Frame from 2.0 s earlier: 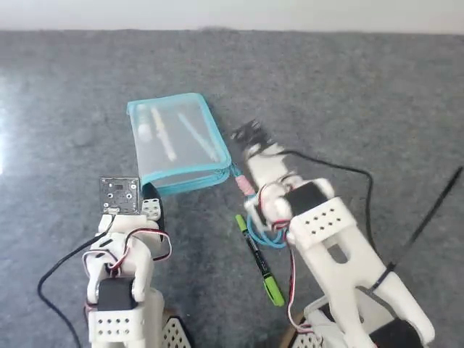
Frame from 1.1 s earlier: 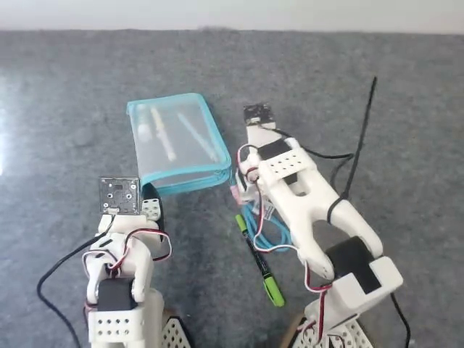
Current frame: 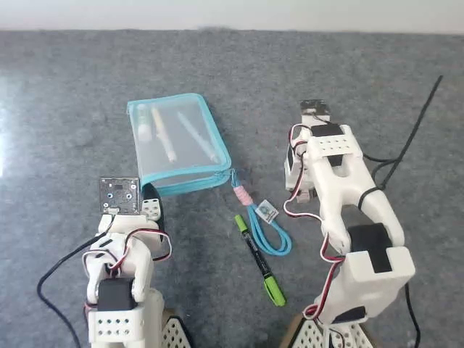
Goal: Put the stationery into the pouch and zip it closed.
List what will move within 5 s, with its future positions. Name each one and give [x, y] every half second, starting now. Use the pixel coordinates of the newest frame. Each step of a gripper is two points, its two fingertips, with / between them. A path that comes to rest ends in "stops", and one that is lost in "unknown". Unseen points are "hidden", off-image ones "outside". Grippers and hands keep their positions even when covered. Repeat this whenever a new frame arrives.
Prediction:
blue-trimmed mesh zipper pouch: [178, 144] [178, 144] [178, 144] [178, 144] [178, 144] [178, 144] [178, 144] [177, 142] [164, 138] [162, 136] [179, 138]
pink eraser: [301, 186] [301, 186] [300, 187] [299, 187] [289, 189] [252, 201] [226, 194] hidden hidden hidden hidden
left gripper: [141, 185]/[148, 183] [141, 185]/[148, 183] [141, 185]/[148, 183] [141, 185]/[148, 183] [141, 185]/[148, 183] [141, 185]/[148, 183] [141, 185]/[148, 183] [141, 184]/[148, 182] [143, 182]/[150, 180] [146, 180]/[153, 180] [160, 178]/[168, 182]
right gripper: [294, 184]/[317, 181] [293, 184]/[316, 181] [292, 186]/[313, 181] [291, 190]/[307, 185] [283, 193]/[297, 187] [251, 209]/[263, 199] [224, 202]/[235, 190] [200, 179]/[211, 168] [185, 160]/[196, 151] [182, 155]/[193, 145] [187, 160]/[200, 150]

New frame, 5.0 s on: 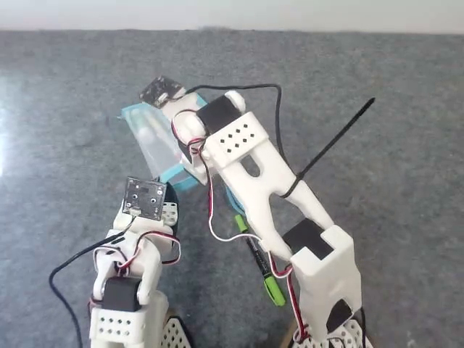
green and black marker: [260, 261] [260, 261] [260, 261] [260, 261] [260, 261] [261, 260] [292, 213] [296, 206] [299, 199] [301, 196] [301, 189]
left gripper: [160, 178]/[167, 182] [161, 176]/[170, 181] [153, 178]/[160, 181] stops
right gripper: [188, 161]/[200, 152] [181, 148]/[200, 136] [204, 147]/[223, 133] [241, 233]/[260, 220] [249, 252]/[266, 239] [254, 257]/[263, 251] [286, 207]/[294, 204] [290, 203]/[298, 199] [294, 198]/[302, 195] [296, 199]/[305, 195] [299, 199]/[309, 195]

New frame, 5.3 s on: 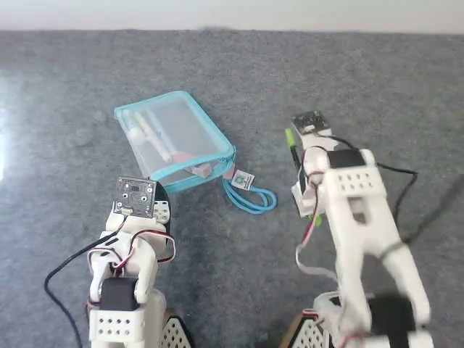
green and black marker: [303, 178] [254, 225] [251, 217] [248, 209] [245, 202] [246, 204] [239, 194] [235, 182] [278, 183] [289, 185] [263, 190]
pink eraser: [192, 164] [192, 164] [191, 164] [191, 164] [190, 165] [190, 165] [187, 160] [184, 156] [186, 160] [188, 164] [188, 164]
right gripper: [302, 192]/[312, 189] [263, 239]/[271, 231] [261, 232]/[268, 224] [258, 225]/[265, 217] [255, 217]/[262, 210] [256, 220]/[264, 213] [253, 214]/[260, 207] [251, 201]/[258, 194] [294, 205]/[301, 197] [306, 208]/[312, 200] [281, 211]/[288, 202]

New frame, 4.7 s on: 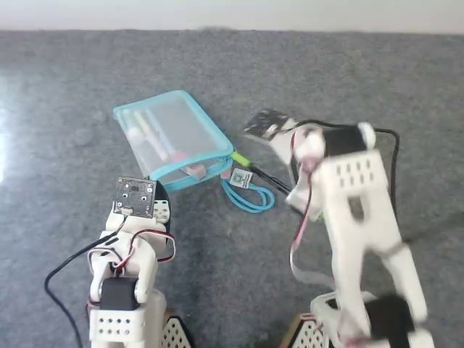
blue-trimmed mesh zipper pouch: [174, 140] [174, 140] [173, 139] [170, 138] [168, 138] [165, 138] [175, 141] [186, 141] [180, 142] [174, 144] [175, 145]
green and black marker: [277, 184] [254, 194] [237, 195] [235, 186] [241, 182] [246, 178] [251, 188] [262, 183] [239, 174] [216, 165] [208, 156]
pink eraser: [188, 164] [188, 164] [186, 163] [182, 163] [181, 163] [179, 163] [195, 166] [202, 166] [200, 167] [199, 167] [193, 163]
left gripper: [149, 177]/[157, 181] [149, 177]/[157, 181] [149, 177]/[157, 180] [148, 177]/[156, 181] [147, 180]/[154, 182] [146, 183]/[152, 184] [164, 191]/[170, 192] [173, 191]/[179, 194] [172, 190]/[178, 193] [171, 189]/[178, 192] [166, 184]/[173, 188]
right gripper: [294, 206]/[301, 197] [272, 214]/[279, 205] [257, 216]/[264, 207] [257, 210]/[264, 201] [262, 206]/[269, 198] [267, 202]/[273, 194] [266, 217]/[273, 210] [281, 208]/[287, 201] [255, 194]/[263, 186] [229, 180]/[239, 172] [221, 171]/[236, 161]

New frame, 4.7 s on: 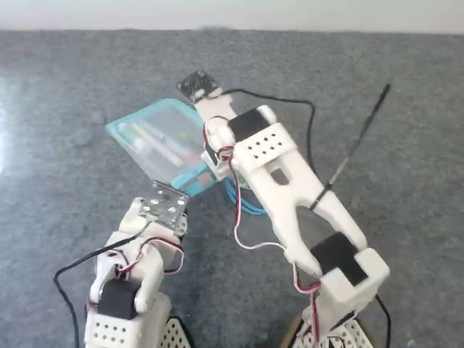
blue-trimmed mesh zipper pouch: [171, 145] [178, 145] [183, 146] [183, 145] [183, 145] [183, 145] [183, 145] [183, 144] [213, 153] [225, 154] [191, 153]
green and black marker: [207, 161] [208, 152] [207, 147] [204, 147] [204, 146] [204, 146] [205, 146] [205, 146] [241, 146] [252, 146] [220, 144]
pink eraser: [198, 167] [190, 161] [184, 157] [182, 156] [182, 156] [182, 156] [182, 156] [183, 156] [206, 163] [225, 170] [188, 164]
left gripper: [170, 189]/[178, 192] [163, 181]/[170, 184] [152, 173]/[161, 177] [144, 169]/[153, 173] [144, 167]/[153, 171] [145, 167]/[153, 171] [145, 168]/[154, 171] [146, 169]/[155, 173] [166, 176]/[175, 181] [181, 186]/[188, 191] [140, 178]/[149, 181]
right gripper: [218, 175]/[230, 166] [224, 169]/[241, 158] [234, 171]/[254, 158] [242, 181]/[260, 168] [237, 184]/[254, 172] [239, 179]/[252, 172] [242, 174]/[253, 171] [253, 171]/[262, 167] [235, 203]/[244, 194] [215, 223]/[223, 212] [244, 229]/[260, 215]

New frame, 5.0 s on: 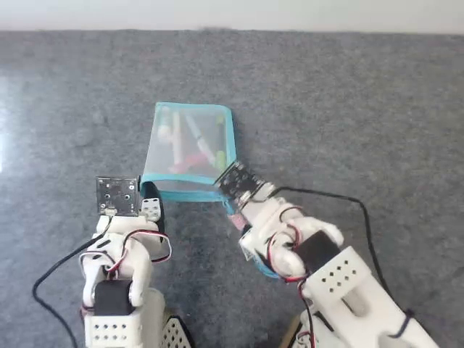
blue-trimmed mesh zipper pouch: [191, 153] [192, 153] [193, 153] [205, 154] [225, 154] [244, 159] [264, 181] [237, 170] [233, 167] [229, 164] [226, 163]
green and black marker: [220, 144] [221, 143] [222, 143] [232, 145] [248, 148] [264, 155] [279, 178] [257, 166] [256, 162] [255, 158] [254, 159]
pink eraser: [188, 164] [189, 164] [190, 163] [201, 163] [219, 164] [235, 166] [245, 179] [228, 170] [228, 162] [228, 155] [229, 153]
left gripper: [140, 178]/[149, 181] [141, 178]/[150, 181] [143, 177]/[152, 181] [152, 179]/[161, 183] [166, 182]/[174, 186] [178, 184]/[186, 189] [185, 182]/[194, 189] [175, 181]/[185, 191] [172, 180]/[182, 189] [169, 179]/[179, 188] [167, 179]/[177, 188]
right gripper: [244, 229]/[260, 215] [239, 223]/[254, 210] [235, 217]/[247, 206] [228, 213]/[239, 203] [219, 211]/[229, 201] [214, 213]/[222, 203] [221, 236]/[228, 221] [246, 257]/[240, 212] [244, 240]/[250, 200] [243, 223]/[259, 187] [242, 217]/[260, 190]

